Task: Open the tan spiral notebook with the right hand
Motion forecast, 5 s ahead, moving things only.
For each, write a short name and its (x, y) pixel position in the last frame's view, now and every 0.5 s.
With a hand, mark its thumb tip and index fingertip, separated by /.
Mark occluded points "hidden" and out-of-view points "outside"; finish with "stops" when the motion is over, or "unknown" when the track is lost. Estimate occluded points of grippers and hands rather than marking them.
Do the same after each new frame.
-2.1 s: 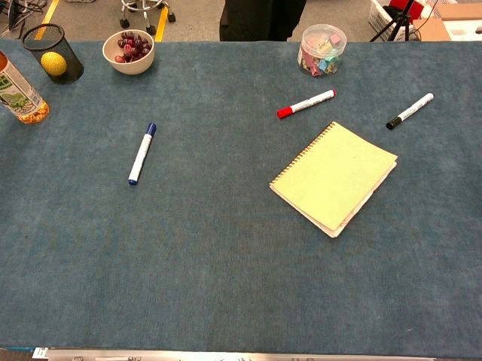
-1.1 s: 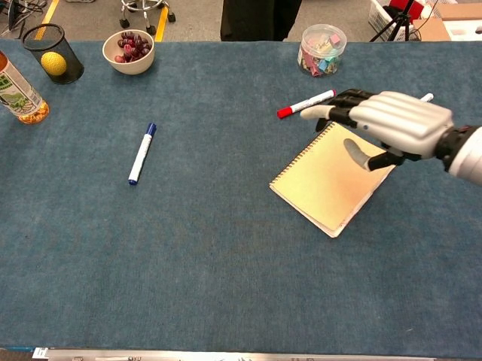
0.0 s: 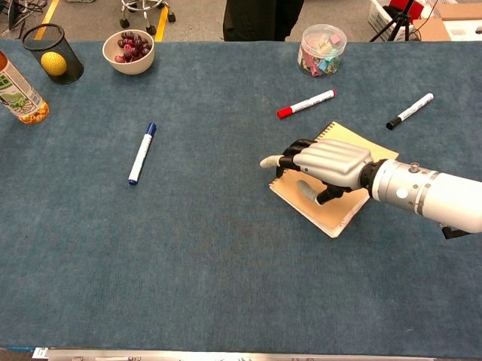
tan spiral notebook: (334, 178) (334, 178) (340, 181) (343, 181) (343, 181) (343, 181) (343, 181) (331, 180) (317, 180) stops
white five-fingered robot hand: (298, 182)/(261, 165) (295, 182)/(258, 164) (312, 192)/(272, 174) (360, 197)/(318, 172) (415, 181)/(379, 135) (424, 172)/(390, 113) (402, 165)/(370, 111) (380, 155)/(348, 104) (365, 146)/(338, 104) (372, 155)/(351, 132) (359, 179)/(341, 163)

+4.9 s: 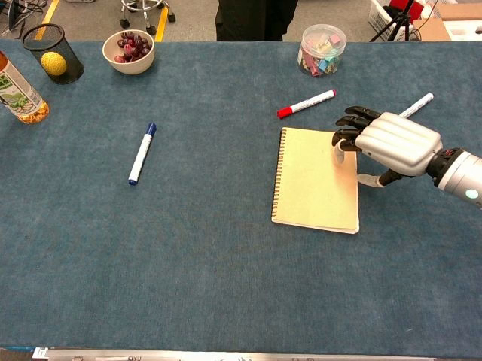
tan spiral notebook: (316, 180) (316, 180) (316, 180) (314, 180) (307, 178) (296, 175) (298, 174) (336, 175) (371, 184) (365, 185) (351, 183)
white five-fingered robot hand: (358, 178)/(340, 161) (363, 185)/(344, 170) (359, 184)/(341, 170) (354, 184)/(340, 173) (347, 178)/(339, 171) (335, 169)/(332, 165) (336, 161)/(334, 158) (375, 156)/(373, 153) (393, 144)/(392, 141) (333, 137)/(330, 134) (291, 139)/(288, 138)

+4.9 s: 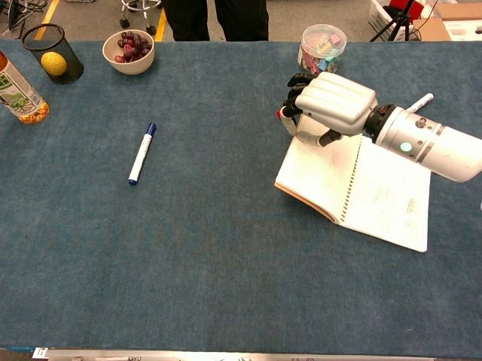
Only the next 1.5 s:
tan spiral notebook: (355, 183) (336, 180) stops
white five-fingered robot hand: (297, 135)/(294, 134) (266, 155)/(262, 154) (286, 152)/(237, 99) (339, 120)/(302, 55)

